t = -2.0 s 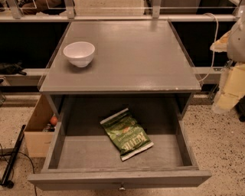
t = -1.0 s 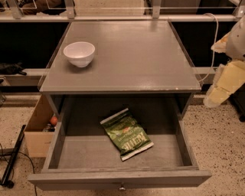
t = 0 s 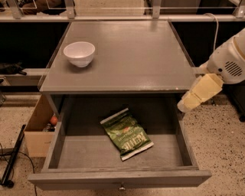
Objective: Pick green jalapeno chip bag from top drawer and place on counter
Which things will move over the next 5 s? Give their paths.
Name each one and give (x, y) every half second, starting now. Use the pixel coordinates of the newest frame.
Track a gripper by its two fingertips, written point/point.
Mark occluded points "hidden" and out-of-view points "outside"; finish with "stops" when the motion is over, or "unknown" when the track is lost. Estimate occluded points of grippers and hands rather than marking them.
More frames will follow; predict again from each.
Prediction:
robot gripper: (181, 108)/(185, 98) (170, 110)/(175, 101) (160, 112)/(165, 105) (152, 115)/(158, 109) (148, 121)/(154, 115) (145, 126)/(150, 121) (143, 128)/(149, 123) (134, 130)/(141, 125) (124, 133)/(132, 128) (122, 134)/(131, 130) (128, 133)/(136, 129)

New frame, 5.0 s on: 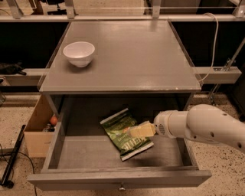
green jalapeno chip bag: (127, 134) (127, 134) (127, 134) (127, 134) (127, 134) (129, 132) (131, 130) (132, 128) (137, 125) (143, 123) (149, 120)
robot gripper: (128, 133)/(136, 129) (126, 133)/(134, 129) (124, 135)/(133, 131) (121, 139)/(131, 133) (119, 143)/(129, 136) (122, 139)/(129, 136) (124, 135)/(129, 135) (127, 133)/(129, 134) (132, 130)/(133, 131) (138, 126)/(140, 128) (144, 123)/(146, 125)

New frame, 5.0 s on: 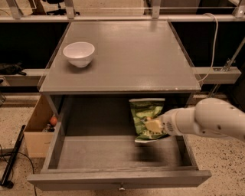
green jalapeno chip bag: (149, 120) (171, 119) (183, 122) (179, 99) (176, 76) (169, 60) (156, 55) (152, 55) (149, 57) (147, 59) (146, 60)
robot gripper: (144, 123)/(146, 125) (166, 122)/(167, 124) (178, 125)/(180, 126) (174, 103)/(176, 105) (171, 81)/(173, 83) (165, 65)/(167, 67) (153, 60)/(155, 62) (150, 60)/(152, 62) (147, 61)/(149, 63) (145, 63)/(147, 65) (144, 64)/(146, 66)

